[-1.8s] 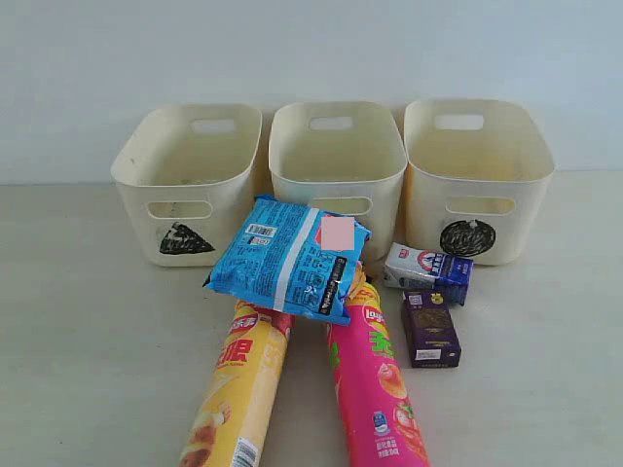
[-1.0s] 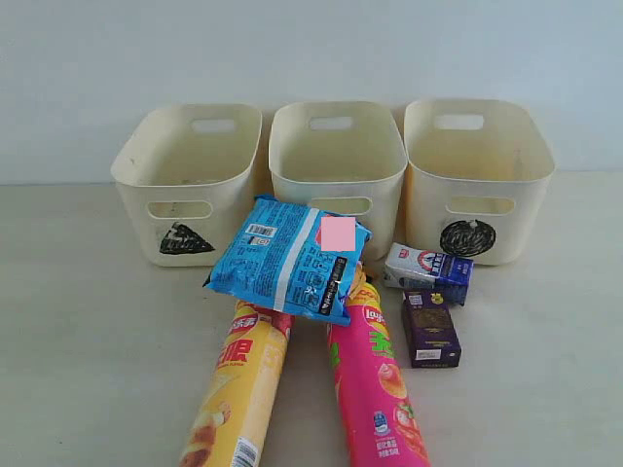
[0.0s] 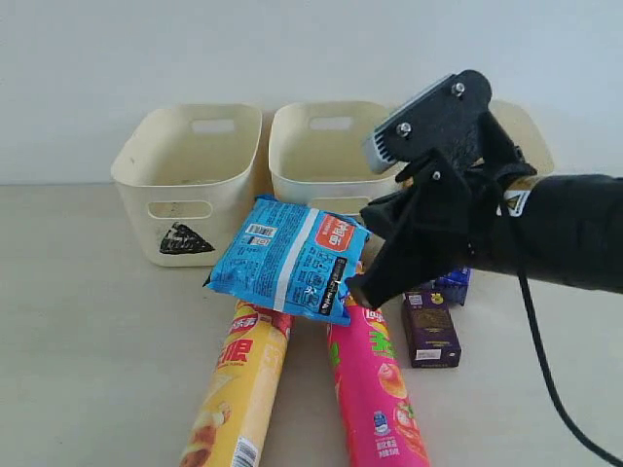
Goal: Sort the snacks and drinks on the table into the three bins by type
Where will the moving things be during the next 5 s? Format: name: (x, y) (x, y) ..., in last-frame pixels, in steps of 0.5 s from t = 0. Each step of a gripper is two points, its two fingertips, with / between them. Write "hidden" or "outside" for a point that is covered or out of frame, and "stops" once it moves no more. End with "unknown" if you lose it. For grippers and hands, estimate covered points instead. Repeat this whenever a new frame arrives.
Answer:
blue snack bag: (289, 259) (289, 259) (289, 259) (289, 259) (289, 259) (289, 259) (293, 256) (301, 248) (303, 242) (300, 242) (291, 199)
robot's right gripper: (369, 214)/(369, 214) (329, 248)/(329, 247) (410, 232)/(410, 231) (323, 225)/(323, 225) (261, 335)/(286, 232) (313, 336)/(326, 258) (285, 300)/(306, 228) (301, 271)/(327, 204) (279, 262)/(300, 208) (301, 244)/(309, 226) (298, 195)/(308, 176)

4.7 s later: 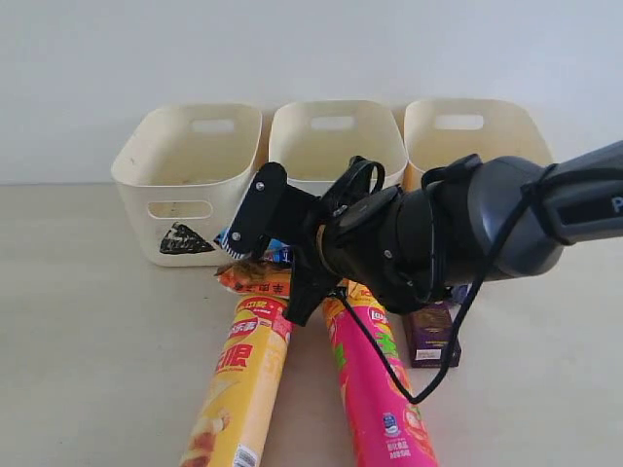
blue snack bag: (298, 242) (287, 170) (334, 90) (433, 61) (474, 72) (466, 113) (479, 146) (492, 178) stops
robot's right gripper: (301, 244)/(309, 226) (293, 165)/(305, 146) (347, 73)/(362, 51) (461, 57)/(480, 43) (481, 65)/(500, 60) (470, 111)/(489, 111) (460, 110)/(519, 113) (443, 82)/(470, 79) (365, 83)/(365, 83) (380, 70)/(380, 70) outside

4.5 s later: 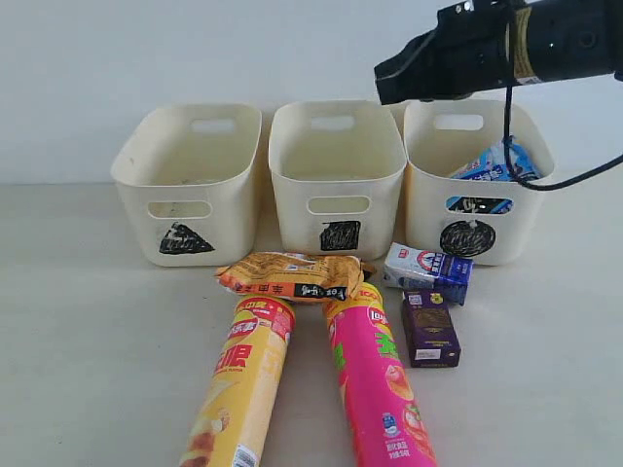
orange snack bag: (293, 277) (293, 277) (293, 277) (293, 277) (293, 277) (293, 277) (296, 275) (299, 272) (300, 273) (300, 255) (284, 186)
pink chip can: (379, 381) (379, 381) (379, 381) (379, 381) (379, 381) (382, 381) (398, 379) (407, 378) stops
robot's right gripper: (380, 70)/(380, 70) outside (580, 187)/(580, 187) (362, 251)/(371, 221) (297, 313)/(302, 247) (292, 320)/(288, 256) (302, 321)/(295, 260) (296, 302)/(290, 263) (293, 295)/(288, 265) (298, 269)/(292, 239) (271, 224)/(268, 190)

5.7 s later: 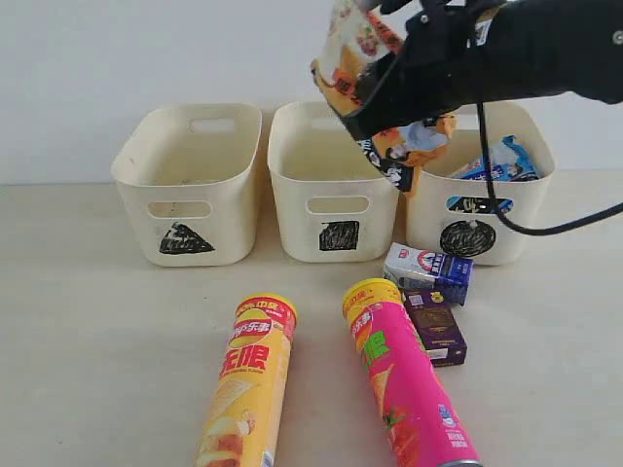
orange snack bag: (384, 92) (453, 74) (470, 92) (466, 141) (458, 164) (455, 165) stops
robot's right gripper: (362, 94)/(389, 75) (459, 50)/(489, 47) (447, 81)/(473, 80) (456, 127)/(486, 132) (449, 106)/(513, 109) (537, 104)/(538, 104) (578, 154)/(578, 154) outside outside outside outside

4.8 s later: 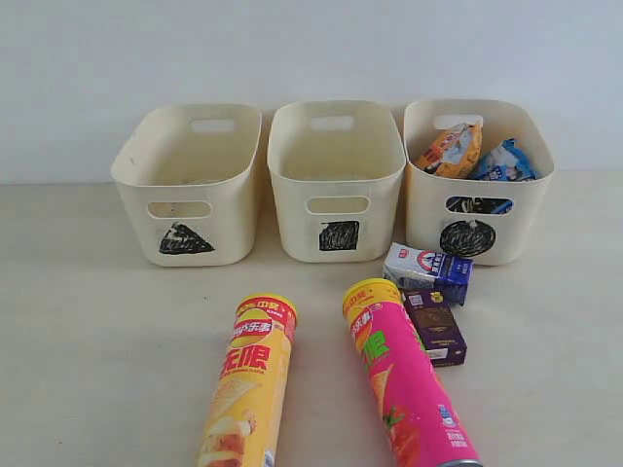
robot's left gripper: outside outside outside outside outside outside outside outside (9, 236)/(14, 237) (137, 299)/(162, 313) (201, 340)/(277, 376)

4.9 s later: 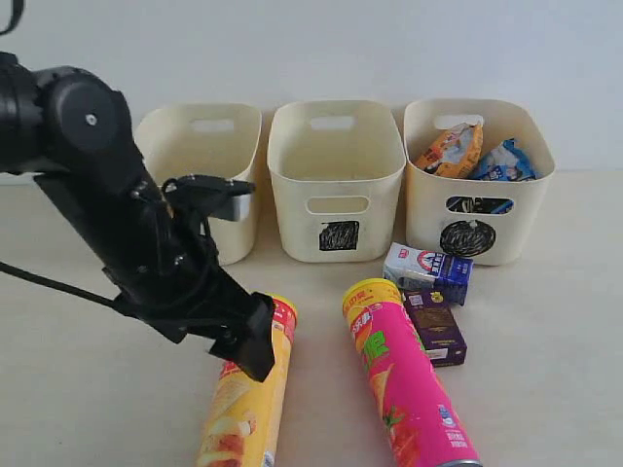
yellow chip can: (249, 387) (244, 389) (219, 382) (205, 304) (175, 143) (158, 73) (180, 96) (201, 143) (211, 167) (205, 192) (205, 192)
robot's left gripper: (192, 336)/(269, 369) (212, 356)/(288, 388) (224, 379)/(276, 402) (221, 296)/(274, 320) (174, 113)/(232, 128) (138, 41)/(195, 49) (174, 81)/(222, 88) (190, 122)/(234, 127) (180, 120)/(244, 128) (181, 87)/(207, 90) (166, 110)/(169, 110)

